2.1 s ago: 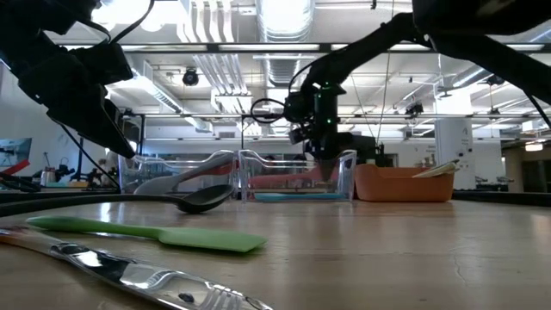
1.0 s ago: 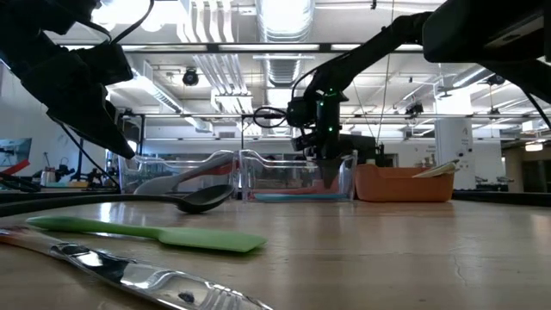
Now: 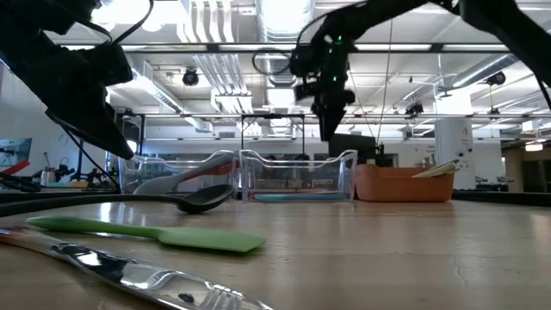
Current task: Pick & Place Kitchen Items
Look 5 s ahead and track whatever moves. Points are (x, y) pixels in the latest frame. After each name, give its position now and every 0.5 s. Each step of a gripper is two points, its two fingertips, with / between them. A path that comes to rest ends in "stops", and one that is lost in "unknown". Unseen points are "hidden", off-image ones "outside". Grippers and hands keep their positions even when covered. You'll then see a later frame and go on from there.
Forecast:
robot's left gripper: (130, 155)/(125, 147) (123, 153)/(117, 140) (120, 154)/(113, 139) (106, 155)/(93, 137) (98, 156)/(79, 138) (45, 176)/(14, 156) (29, 179)/outside (28, 180)/outside (29, 180)/outside (38, 168)/(1, 142) (47, 168)/(14, 144)
robot's right gripper: (326, 142)/(323, 142) (329, 74)/(328, 77) (355, 20)/(356, 24) (348, 12)/(348, 13) outside (106, 35)/(114, 45) outside/(36, 137) (5, 194)/(73, 205) outside/(66, 204) (65, 214)/(118, 219) (105, 187)/(132, 183)

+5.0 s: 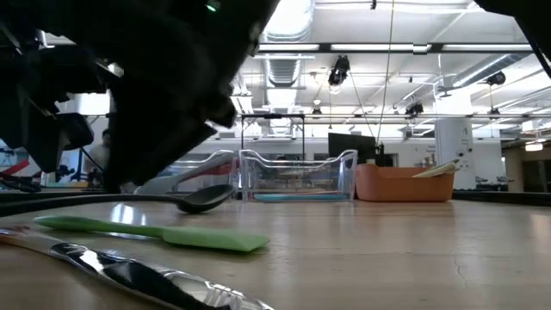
black serving spoon: (116, 201) (116, 201) (116, 201) (113, 200) (117, 198) (142, 191) (161, 180) (170, 137) (179, 107) (190, 104) (190, 91)
robot's left gripper: (47, 168)/(14, 144) (53, 169)/(22, 146) (53, 169)/(22, 146) (52, 169)/(22, 146) (53, 169)/(22, 146) (52, 169)/(22, 146) (55, 166)/(24, 143) (112, 136)/(84, 120) (163, 144)/(148, 138) (160, 137)/(159, 136) (161, 126)/(161, 125)
robot's right gripper: (105, 187)/(132, 183) (160, 194)/(158, 175) (140, 194)/(138, 174) (132, 210)/(132, 190) (134, 215)/(137, 204) (146, 208)/(146, 208) (182, 201)/(182, 200) (188, 145)/(188, 145) (193, 118)/(193, 118) (204, 117)/(205, 116) (247, 59)/(252, 65)

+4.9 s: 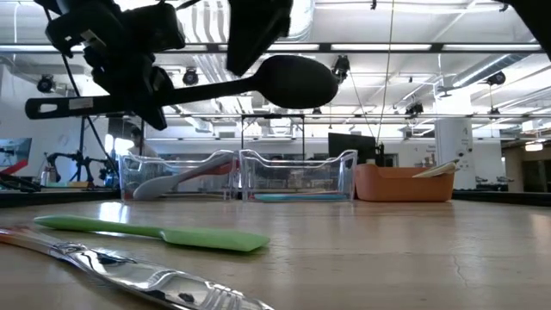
black serving spoon: (191, 94) (188, 81) (205, 78) (203, 102) (198, 109) (196, 127) (192, 137) (189, 146) (195, 155) stops
robot's left gripper: (162, 126)/(161, 125) (171, 107)/(171, 107) (195, 99)/(195, 99) (193, 121)/(194, 121) (191, 125)/(191, 125) (190, 140)/(191, 140) (178, 153)/(178, 154) (181, 151)/(183, 153) (180, 150)/(184, 157) (183, 122)/(189, 129) (192, 84)/(194, 83)
robot's right gripper: (231, 72)/(237, 76) (311, 7)/(317, 16) (364, 33)/(371, 34) (390, 62)/(397, 63) (381, 63)/(389, 65) (378, 62)/(386, 64) (378, 62)/(385, 63) stops

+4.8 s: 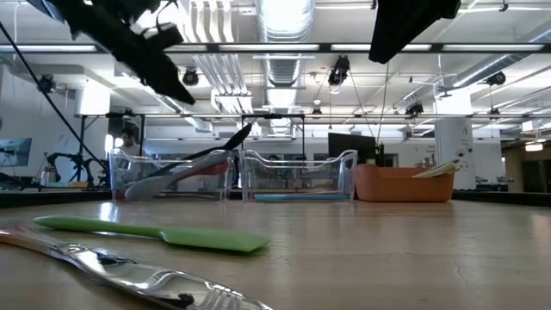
green silicone spatula: (160, 233) (160, 233) (160, 233) (160, 233) (160, 233) (160, 233) (160, 233) (176, 233) stops
metal knife with orange-tipped handle: (133, 274) (133, 274) (133, 274) (133, 274) (133, 274) (133, 274) (133, 274) (75, 271) (87, 271) stops
pale wooden utensil: hidden hidden hidden hidden hidden hidden hidden (7, 248) (15, 255) stops
robot's left gripper: (189, 100)/(193, 102) (186, 66)/(178, 56) (71, 98)/(20, 79) (38, 144)/outside (47, 194)/outside (42, 195)/outside (36, 229)/outside (86, 223)/(45, 232) (101, 209)/(63, 215) (76, 209)/(28, 213) (141, 161)/(102, 157)

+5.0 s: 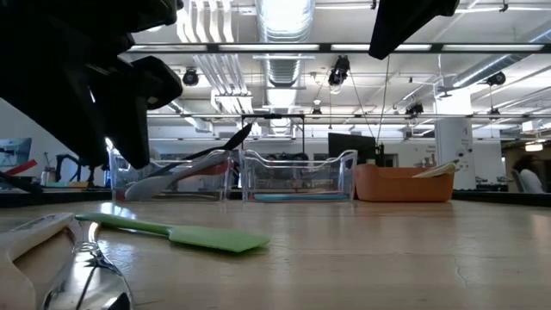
green silicone spatula: (179, 233) (179, 233) (179, 233) (179, 233) (179, 233) (181, 233) (190, 231) stops
metal knife with orange-tipped handle: (87, 271) (88, 271) (101, 272) (107, 272) (105, 271) (133, 269) (223, 263) (159, 270) (186, 271) (203, 272) (199, 273)
pale wooden utensil: (17, 255) (15, 255) (8, 241) (3, 231) stops
robot's left gripper: (141, 161)/(102, 157) (120, 202)/(67, 209) (95, 233)/(33, 246) (91, 240)/(38, 253) (75, 249)/(21, 264) (79, 268)/(39, 281) (77, 281)/(65, 286) (92, 244)/(71, 249) (120, 215)/(57, 222) (116, 254)/(44, 271) (91, 306)/outside

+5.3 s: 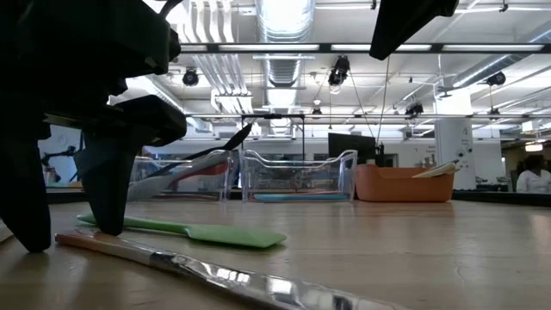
metal knife with orange-tipped handle: (207, 272) (240, 267) (273, 262) (286, 261) (288, 260) (289, 259) (290, 258) (289, 258) (282, 259) (279, 261) (286, 257)
robot's left gripper: (76, 301)/outside (80, 300)/outside (67, 305)/outside (69, 305)/outside (75, 302)/outside (71, 305)/outside (62, 308)/outside outside outside outside outside
robot's right gripper: (374, 57)/(378, 59) (374, 57)/(378, 59) (374, 57)/(378, 59) (368, 54)/(372, 56) outside/(274, 11) (219, 76)/(232, 90) (340, 163)/(342, 160) (438, 263)/(406, 221) (429, 308)/(406, 256) outside/(382, 272) (380, 308)/(376, 290)

